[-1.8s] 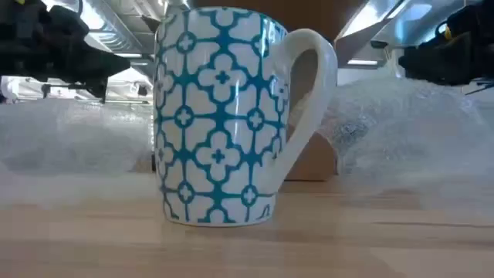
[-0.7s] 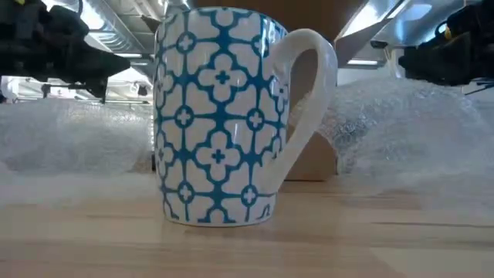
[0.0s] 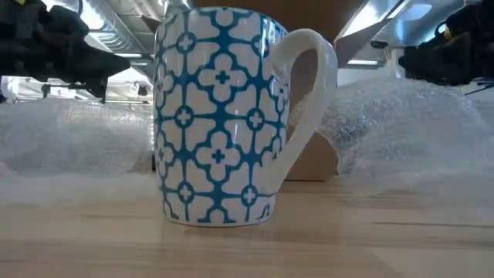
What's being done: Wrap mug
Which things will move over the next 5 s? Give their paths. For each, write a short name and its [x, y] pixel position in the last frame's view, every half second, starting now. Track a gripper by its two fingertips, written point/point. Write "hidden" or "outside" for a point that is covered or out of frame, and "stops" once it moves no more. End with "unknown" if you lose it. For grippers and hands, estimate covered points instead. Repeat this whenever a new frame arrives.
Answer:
bubble wrap sheet: [409, 143] [409, 143] [409, 143] [411, 147] [414, 149] [419, 144] [421, 141] [412, 151] [403, 162] [402, 164] [407, 164]
open cardboard box: [256, 88] [256, 88] [256, 88] [256, 88] [253, 88] [247, 88] stops
right gripper: [399, 62]/[413, 86] [400, 72]/[417, 95] [401, 82]/[421, 103] [394, 106]/[419, 124] [399, 117]/[426, 130] [412, 103]/[441, 114] [421, 89]/[452, 100] [425, 110]/[455, 118] [428, 131]/[459, 135] [420, 135]/[455, 142] [406, 117]/[428, 114]

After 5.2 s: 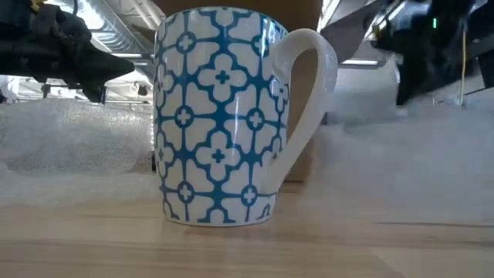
bubble wrap sheet: [409, 164] [415, 151] [415, 156] [415, 157] [415, 159] [418, 190] [420, 208] [421, 205] [421, 199] [420, 180] [420, 182]
right gripper: [399, 105]/[413, 94] [394, 68]/[406, 59] [380, 63]/[397, 95] outside [450, 116]/[472, 173] outside [431, 85]/[455, 93] [437, 106]/[456, 109] [445, 132]/[457, 130] [400, 73]/[418, 103] [372, 93]/[402, 117]

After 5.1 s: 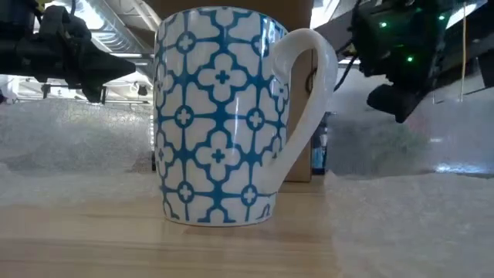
blue and white patterned mug: [230, 116] [230, 116] [230, 116] [232, 116] [255, 116] [387, 71] [471, 73] [467, 130] [465, 141] stops
bubble wrap sheet: [420, 184] [420, 209] [420, 213] [420, 213] [420, 213] [420, 213] [420, 213] [411, 215] [395, 218] [394, 218] [388, 218]
right gripper: [368, 102]/[400, 122] [397, 93]/[404, 86] outside [234, 48]/[287, 51] [252, 72]/[306, 82] [377, 37]/[412, 45] [458, 49]/[485, 55] [455, 110]/[481, 114] [453, 100]/[475, 98] [459, 67]/[482, 59] [456, 71]/[479, 65]

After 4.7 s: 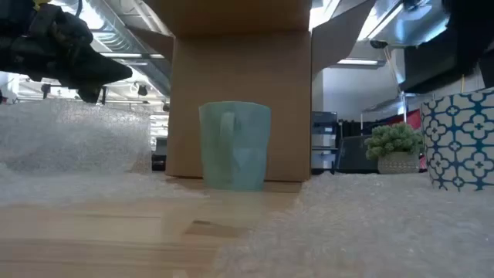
blue and white patterned mug: [466, 141] [460, 141] [453, 141] [447, 141] [446, 142] stops
bubble wrap sheet: [394, 218] [384, 219] [375, 219] [366, 220] [366, 220] [366, 220] [367, 220] [370, 219] [400, 216] [396, 203] [394, 194]
right gripper: [463, 58]/[488, 50] [451, 80]/[474, 75] [438, 102]/[460, 99] [426, 124]/[446, 124] outside outside outside [472, 104]/[492, 120] outside outside [480, 92]/[492, 102]

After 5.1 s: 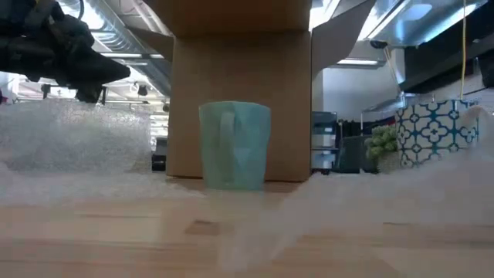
bubble wrap sheet: [397, 195] [398, 135] [401, 107] [408, 126] [414, 142] [415, 139] [415, 146] stops
left gripper: [130, 73]/[93, 103] [131, 70]/[94, 103] [130, 67]/[96, 103] [128, 64]/[99, 103] [129, 57]/[103, 98] [143, 32]/[111, 71] [154, 61]/[118, 86] [159, 73]/[120, 92] stops
right gripper: [486, 85]/[492, 93] [455, 56]/[474, 61] [438, 48]/[465, 51] [443, 71]/[468, 72] [452, 88]/[474, 87] [471, 83]/[490, 77] [446, 60]/[468, 55] [431, 90]/[455, 88] [421, 102]/[442, 100] [452, 62]/[471, 59] [464, 81]/[483, 81]

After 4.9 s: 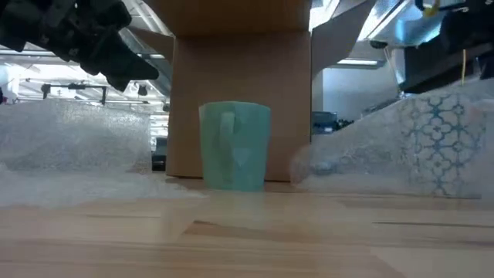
blue and white patterned mug: [448, 145] [448, 143] [449, 141] [442, 144] [442, 144] [445, 141] [445, 140] [438, 144] stops
bubble wrap sheet: [415, 148] [412, 146] [409, 144] [410, 146] [413, 144] [414, 141] [411, 138] [404, 136] [406, 136] [409, 141] [409, 139]
right gripper: [467, 77]/[486, 77] [452, 98]/[472, 98] [436, 120]/[457, 120] [422, 113]/[443, 113] [408, 95]/[428, 95] [414, 106]/[434, 105] [418, 103]/[437, 101] [366, 75]/[375, 69] [392, 83]/[409, 86] [421, 112]/[444, 112] [417, 96]/[442, 96]

